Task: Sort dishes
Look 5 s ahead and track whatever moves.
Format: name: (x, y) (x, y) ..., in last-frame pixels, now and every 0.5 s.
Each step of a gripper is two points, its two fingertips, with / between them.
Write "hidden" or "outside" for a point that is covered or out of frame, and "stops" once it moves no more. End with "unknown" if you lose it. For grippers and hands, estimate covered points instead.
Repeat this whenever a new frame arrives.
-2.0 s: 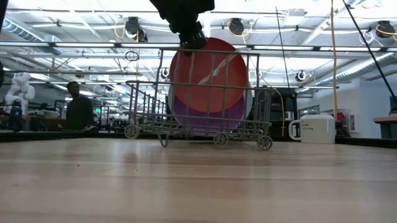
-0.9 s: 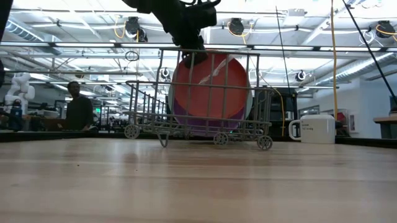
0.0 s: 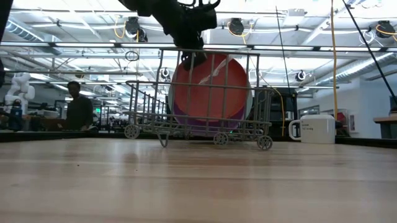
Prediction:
red plate: (210, 85) (211, 87) (213, 87) (213, 87) (213, 86) (213, 85) (213, 85) (212, 84) (211, 83) (207, 79) (208, 77)
robot's left gripper: (203, 57)/(203, 57) (203, 61)/(203, 61) (204, 62)/(204, 62) (204, 60)/(204, 62) (201, 57)/(203, 63) (197, 47)/(201, 56) (199, 44)/(203, 53) (194, 42)/(198, 51) (192, 40)/(197, 48) (194, 33)/(201, 40) (196, 37)/(204, 43)

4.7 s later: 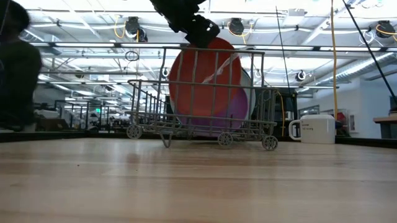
red plate: (205, 78) (210, 76) (215, 74) (207, 88) (199, 101) (195, 109) (194, 109) (201, 102) (211, 92) (215, 75) (210, 71)
grey wire dish rack: (205, 102) (205, 102) (205, 102) (204, 102) (203, 102) (203, 102) (203, 102) (209, 102) (218, 101) stops
robot's left gripper: (197, 32)/(204, 39) (194, 37)/(203, 43) (197, 39)/(199, 40) (198, 39)/(198, 40) (198, 39)/(198, 40) (180, 11)/(180, 12) outside stops
robot's right gripper: outside outside outside (233, 23)/(235, 24) (229, 44)/(229, 44) (225, 73)/(223, 75) (217, 95)/(217, 95) (213, 101)/(214, 101) (215, 77)/(215, 77) (226, 51)/(226, 51) (224, 40)/(224, 40)

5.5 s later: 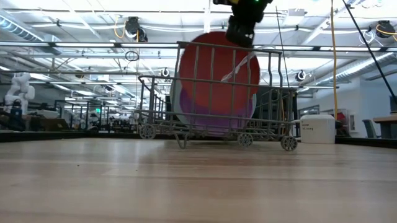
red plate: (219, 72) (222, 83) (220, 88) (218, 83) (217, 75) (220, 83) (219, 85) (216, 86) (213, 85) (210, 84) (208, 83)
grey wire dish rack: (218, 101) (218, 101) (218, 101) (218, 101) (218, 101) (218, 101) (217, 101) (213, 101) (209, 101) (206, 100) (203, 100)
purple plate: (216, 104) (216, 104) (216, 104) (216, 104) (216, 104) (216, 104) (215, 104) (212, 104) (210, 104) (208, 104) (206, 103)
pale green plate: (213, 95) (213, 95) (213, 95) (213, 95) (213, 95) (213, 95) (213, 95) (210, 95) (208, 95) (205, 95) (203, 95)
robot's right gripper: (230, 38)/(230, 38) (233, 47)/(233, 47) (229, 58)/(229, 58) (226, 50)/(226, 50) (228, 39)/(228, 39) (233, 51)/(233, 51) (233, 57)/(233, 57) (229, 60)/(229, 60) (228, 64)/(229, 63) (227, 66)/(228, 64) (224, 66)/(226, 60)

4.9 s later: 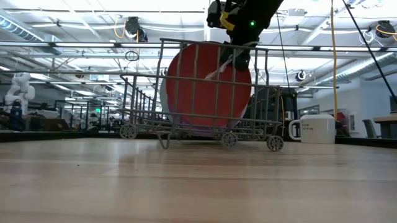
red plate: (208, 84) (208, 81) (208, 79) (208, 80) (208, 81) (205, 83) (205, 82) (209, 77) (203, 74) (202, 66) (207, 68)
grey wire dish rack: (203, 100) (203, 100) (203, 100) (205, 100) (207, 100) (197, 100) stops
robot's left gripper: outside outside outside outside (185, 17)/(185, 17) (186, 38)/(186, 38) (183, 34)/(184, 34) (181, 24)/(181, 24) stops
robot's right gripper: (225, 66)/(226, 61) (223, 60)/(223, 53) (223, 56)/(221, 49) (223, 53)/(219, 46) (219, 54)/(217, 48) (216, 60)/(216, 55) (216, 59)/(216, 58) (217, 47)/(217, 46) (215, 45)/(215, 45) (219, 40)/(220, 40) (225, 49)/(225, 49)

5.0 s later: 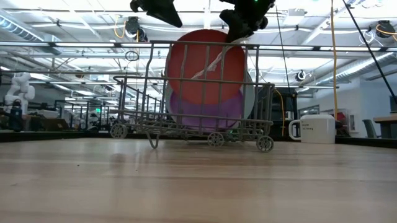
red plate: (207, 68) (207, 75) (203, 84) (205, 82) (208, 81) (208, 89) (205, 94) (208, 93) (208, 96) (207, 106) (206, 111)
grey wire dish rack: (195, 100) (195, 100) (195, 100) (198, 101) (200, 101) (200, 101) (202, 102) (205, 103) stops
robot's right gripper: (225, 49)/(225, 49) (224, 58)/(224, 58) (221, 70)/(221, 70) (209, 58)/(210, 58) (225, 63)/(225, 63) (223, 77)/(223, 77) (220, 77)/(220, 77) (220, 71)/(221, 71) (222, 72)/(222, 72) (219, 74)/(222, 72) (219, 63)/(221, 60)

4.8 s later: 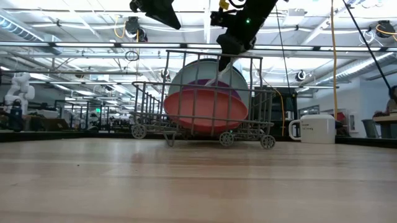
red plate: (206, 111) (206, 111) (206, 111) (206, 111) (204, 111) (210, 81) (208, 80) (211, 87) (216, 89) (219, 89) (219, 88)
grey wire dish rack: (205, 103) (205, 103) (205, 103) (205, 103) (205, 103) (205, 103) (205, 103) (206, 103) (211, 103) (214, 103) (214, 103)
robot's left gripper: (179, 27)/(179, 27) (175, 48)/(175, 48) (186, 62)/(186, 62) (190, 84)/(191, 83) (190, 95)/(190, 96) (200, 57)/(200, 57) (198, 50)/(198, 50) (200, 61)/(200, 61) (206, 67)/(206, 67) (204, 64)/(207, 69) (199, 60)/(204, 71)
robot's right gripper: (218, 71)/(221, 69) (222, 41)/(224, 40) (246, 4)/(247, 4) (252, 7)/(253, 8) (253, 7)/(253, 7) (253, 7)/(253, 7) (253, 7)/(253, 7) (251, 5)/(252, 5) (251, 4)/(252, 5) (251, 4)/(252, 5) (247, 19)/(246, 21)

